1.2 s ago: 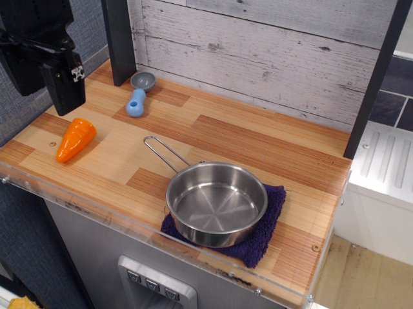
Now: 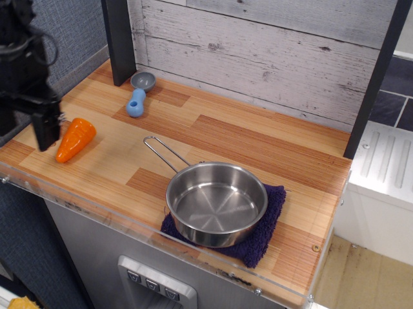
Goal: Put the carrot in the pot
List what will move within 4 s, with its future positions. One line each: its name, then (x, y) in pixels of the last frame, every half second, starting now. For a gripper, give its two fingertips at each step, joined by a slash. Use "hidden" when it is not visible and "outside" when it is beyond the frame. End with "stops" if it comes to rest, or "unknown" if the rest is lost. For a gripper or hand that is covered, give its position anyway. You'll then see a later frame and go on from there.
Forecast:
orange toy carrot: (76, 139) (76, 139) (75, 140) (74, 141) (88, 124) (158, 146) (204, 175) (210, 205) (203, 198)
black robot gripper: (3, 135)/(47, 148) (36, 136)/(79, 150) (56, 140)/(96, 154) (56, 148)/(87, 161) (75, 134)/(98, 144) (144, 149)/(168, 166) (189, 173)/(214, 197) (189, 190)/(218, 221) (173, 159)/(212, 194)

